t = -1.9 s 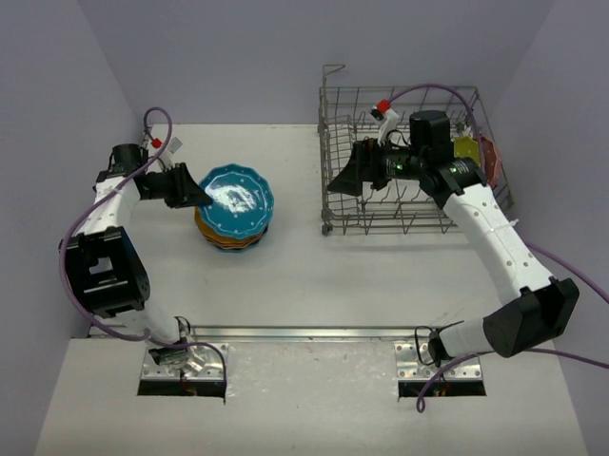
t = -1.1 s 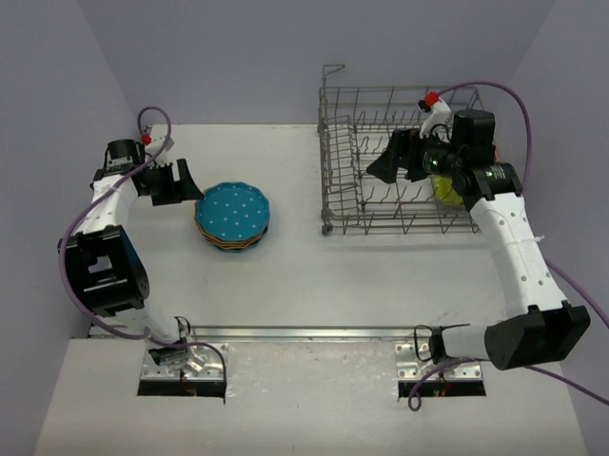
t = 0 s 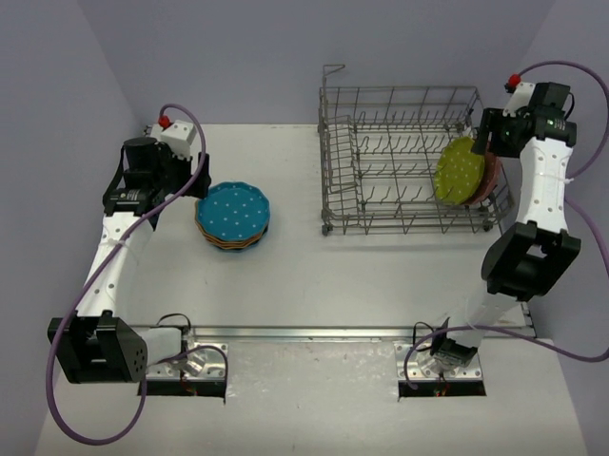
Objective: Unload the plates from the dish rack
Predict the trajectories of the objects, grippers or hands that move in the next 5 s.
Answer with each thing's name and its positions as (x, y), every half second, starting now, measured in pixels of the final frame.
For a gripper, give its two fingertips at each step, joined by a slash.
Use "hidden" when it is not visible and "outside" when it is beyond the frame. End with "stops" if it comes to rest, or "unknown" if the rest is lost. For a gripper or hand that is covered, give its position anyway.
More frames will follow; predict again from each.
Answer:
green polka-dot plate: (460, 171) (460, 171) (459, 171) (458, 167) (462, 143) (424, 134) (351, 173) (311, 208) (308, 214) (255, 205) (227, 202)
robot's left gripper: (182, 171)/(210, 180) (182, 173)/(210, 181) (182, 172)/(210, 180) (182, 173)/(211, 180) (181, 161)/(214, 169) (206, 159)/(234, 168) (253, 174)/(271, 181) (280, 193)/(290, 199) (283, 203)/(284, 204) (223, 196)/(225, 195) (201, 199)/(204, 198)
robot's right gripper: (475, 149)/(498, 152) (471, 156)/(488, 157) (465, 163)/(484, 164) (466, 165)/(472, 166) (474, 133)/(481, 134) (451, 119)/(456, 120) (366, 168)/(368, 169) (327, 196)/(329, 195) (322, 198)/(324, 197) (317, 193)/(329, 192) (328, 185)/(341, 182)

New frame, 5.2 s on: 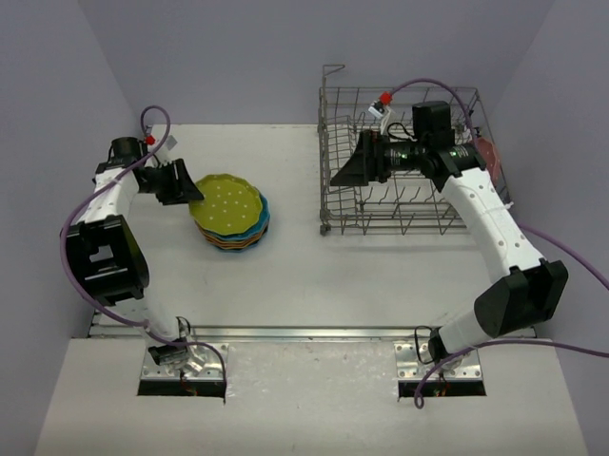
pink polka-dot plate: (475, 172) (475, 172) (475, 172) (475, 172) (474, 172) (472, 172) (464, 170) (468, 171) (463, 143) (445, 121) (361, 183)
grey wire dish rack: (410, 161) (410, 161) (410, 161) (410, 161) (410, 161) (410, 161) (410, 161) (410, 161) (410, 161) (410, 161) (397, 173)
robot's left gripper: (194, 200)/(202, 198) (167, 184)/(184, 184) (181, 152)/(201, 157) (190, 162)/(209, 167) (191, 161)/(211, 166) (192, 160)/(211, 166) (193, 161)/(212, 166) (200, 159)/(219, 164) (200, 156)/(220, 161) (220, 154)/(246, 164) (255, 178)/(270, 191)
robot's right gripper: (332, 181)/(346, 179) (389, 148)/(414, 146) (468, 156)/(502, 156) (472, 158)/(502, 157) (475, 158)/(497, 159) (477, 160)/(491, 160) (461, 166)/(471, 166) (470, 171)/(477, 171) (483, 150)/(490, 150) (459, 118)/(465, 119) (356, 185)/(360, 185)

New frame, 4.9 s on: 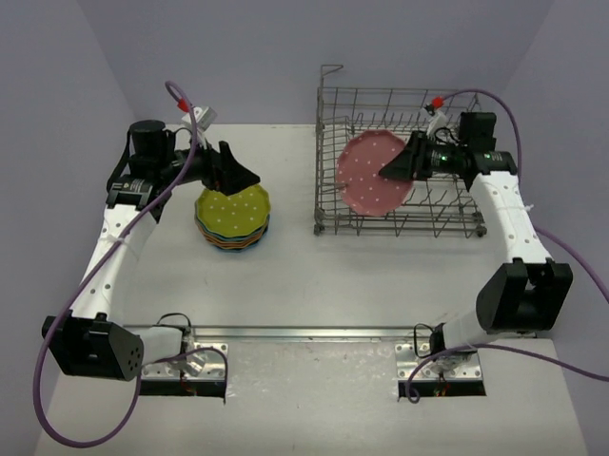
pink polka-dot plate: (375, 173) (324, 209) (357, 173) (331, 197) (301, 208) (266, 198) (231, 174) (220, 188) (218, 195) (219, 197) (223, 197)
grey wire dish rack: (406, 162) (371, 201) (369, 206) (369, 206) (369, 206) (369, 206) (369, 206) (369, 206) (369, 203) (372, 192) (383, 186)
robot's left gripper: (243, 167)/(260, 179) (276, 202)/(291, 217) (275, 191)/(292, 207) (289, 182)/(299, 199) (295, 196)/(297, 201) (259, 185)/(259, 186) (212, 162)/(213, 162) (204, 179)/(206, 178) (202, 187)/(205, 186) (203, 189)/(206, 188) (210, 189)/(213, 188)
robot's right gripper: (379, 172)/(383, 173) (330, 208)/(333, 207) (362, 174)/(365, 173) (342, 194)/(342, 191) (314, 214)/(315, 212) (305, 209)/(307, 202) (331, 218)/(339, 198) (360, 264)/(364, 244) (366, 268)/(368, 259) (367, 251)/(367, 251) (383, 238)/(383, 237)

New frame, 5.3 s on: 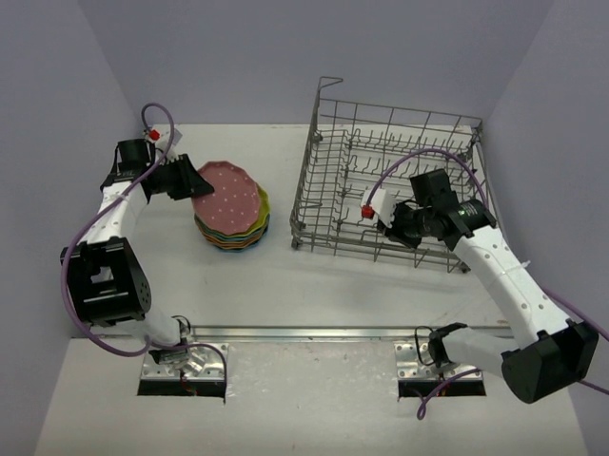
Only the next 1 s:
robot's left gripper: (209, 191)/(213, 190) (199, 198)/(208, 196) (188, 196)/(207, 195)
robot's right gripper: (392, 238)/(393, 236) (414, 246)/(420, 228) (394, 238)/(411, 204)

